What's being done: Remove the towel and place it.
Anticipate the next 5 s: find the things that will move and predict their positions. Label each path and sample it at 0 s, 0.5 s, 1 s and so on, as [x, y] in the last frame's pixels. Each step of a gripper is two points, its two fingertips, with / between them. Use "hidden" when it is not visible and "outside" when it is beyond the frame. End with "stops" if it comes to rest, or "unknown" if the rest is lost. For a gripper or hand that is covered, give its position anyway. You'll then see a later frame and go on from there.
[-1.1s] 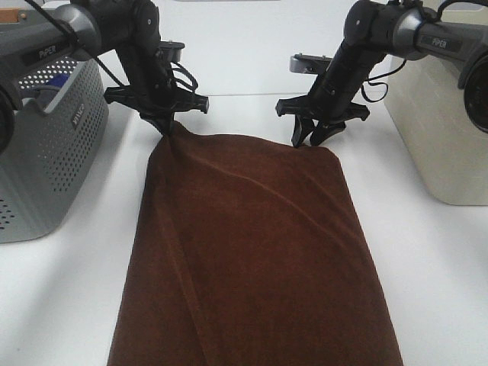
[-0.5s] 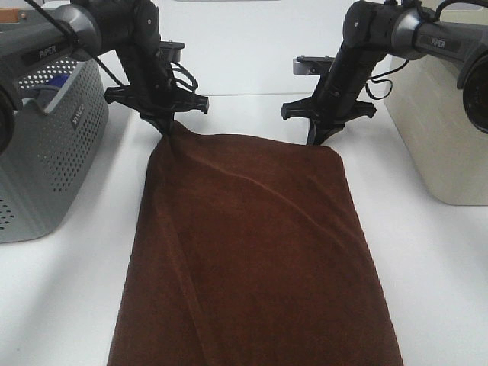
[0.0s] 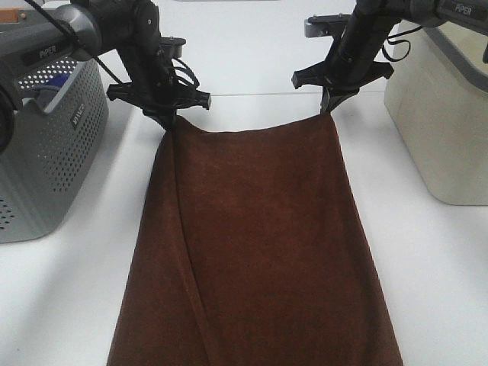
brown towel: [255, 253] [252, 240] [247, 227] [247, 219] [248, 217] [247, 226] stops
left gripper: [168, 131]/[172, 130] [179, 98]/[183, 97] [194, 60]/[198, 59] [196, 67]/[200, 66] [196, 69]/[201, 67] [189, 55]/[198, 55] [192, 40]/[201, 40] outside outside outside outside
right gripper: [323, 114]/[327, 114] [329, 90]/[333, 90] [325, 52]/[329, 52] [323, 52]/[327, 52] [320, 53]/[326, 53] [318, 47]/[329, 46] [326, 17]/[338, 15] outside [410, 12]/[471, 10] outside outside

